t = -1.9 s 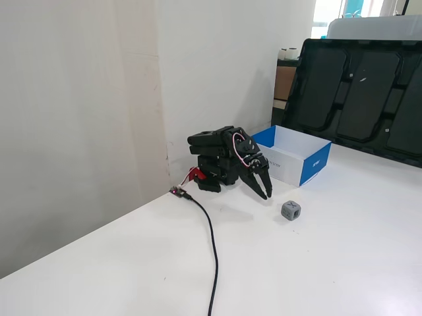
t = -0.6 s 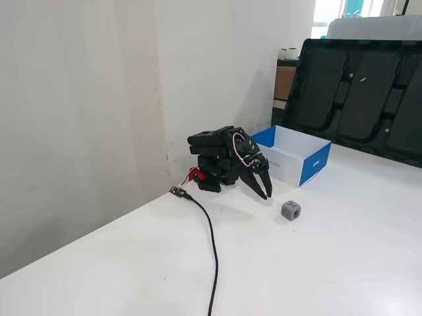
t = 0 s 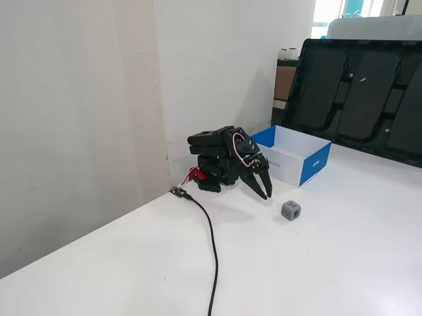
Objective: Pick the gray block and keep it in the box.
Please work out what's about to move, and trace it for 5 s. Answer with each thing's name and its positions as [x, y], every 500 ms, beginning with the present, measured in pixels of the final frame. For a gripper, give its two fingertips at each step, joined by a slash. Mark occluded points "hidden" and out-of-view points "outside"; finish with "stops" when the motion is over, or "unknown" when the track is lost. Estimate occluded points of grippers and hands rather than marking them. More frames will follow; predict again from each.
gripper: [268, 199]/[268, 199] [268, 199]/[268, 199] [268, 199]/[268, 199] [269, 198]/[269, 198] [269, 197]/[269, 197] [267, 199]/[267, 199] [271, 194]/[271, 194] [276, 197]/[285, 199] [283, 198]/[293, 202] [284, 204]/[297, 212] [289, 208]/[302, 215]

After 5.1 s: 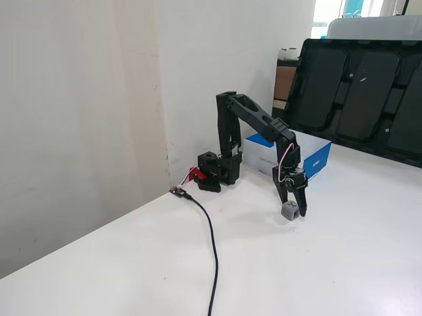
gray block: [291, 211] [295, 210] [293, 209] [311, 188] [317, 158] [307, 140] [293, 131] [290, 136] [301, 155] stops
gripper: [290, 209]/[302, 216] [293, 209]/[299, 213] [295, 208]/[301, 211] [312, 189]/[319, 191] [315, 157]/[323, 156] [303, 139]/[310, 137] [288, 134]/[294, 131] [283, 135]/[291, 131] [283, 137]/[285, 136] [297, 150]/[297, 150] [295, 179]/[295, 179]

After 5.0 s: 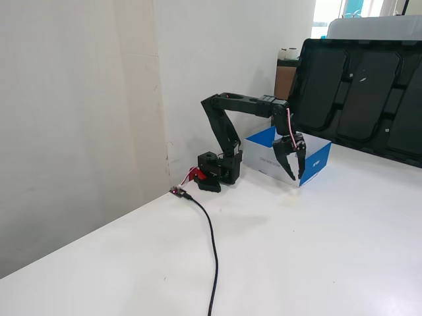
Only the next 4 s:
gripper: [295, 179]/[295, 179] [282, 192]/[282, 192] [274, 195]/[274, 195] [271, 197]/[271, 197] stops

